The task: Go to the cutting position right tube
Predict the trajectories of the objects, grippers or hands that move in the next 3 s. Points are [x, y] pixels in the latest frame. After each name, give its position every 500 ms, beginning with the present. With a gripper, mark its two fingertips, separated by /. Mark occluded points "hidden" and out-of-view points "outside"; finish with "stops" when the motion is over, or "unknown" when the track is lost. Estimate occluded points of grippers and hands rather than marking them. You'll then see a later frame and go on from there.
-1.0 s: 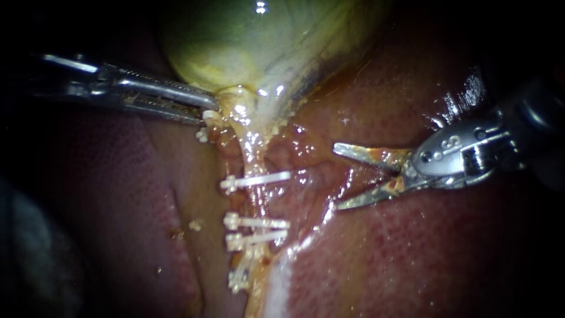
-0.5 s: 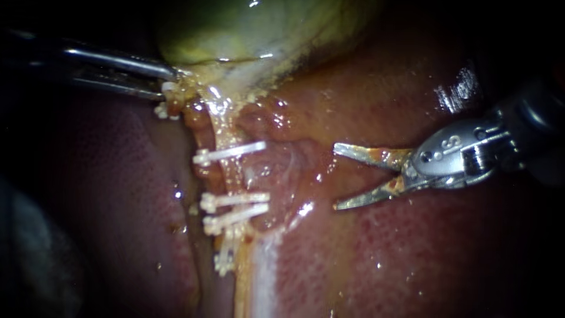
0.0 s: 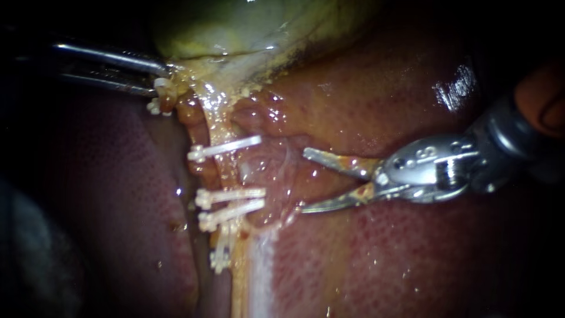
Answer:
tube with white clips: [228, 177] [230, 178] [230, 178] [222, 179] [217, 179] [212, 187] [207, 188]
right gripper: [305, 152]/[299, 210] [247, 162]/[238, 210] [232, 168]/[221, 212] [205, 171]/[186, 207] [180, 166]/[159, 195] [161, 172]/[149, 208] [136, 170]/[136, 211]

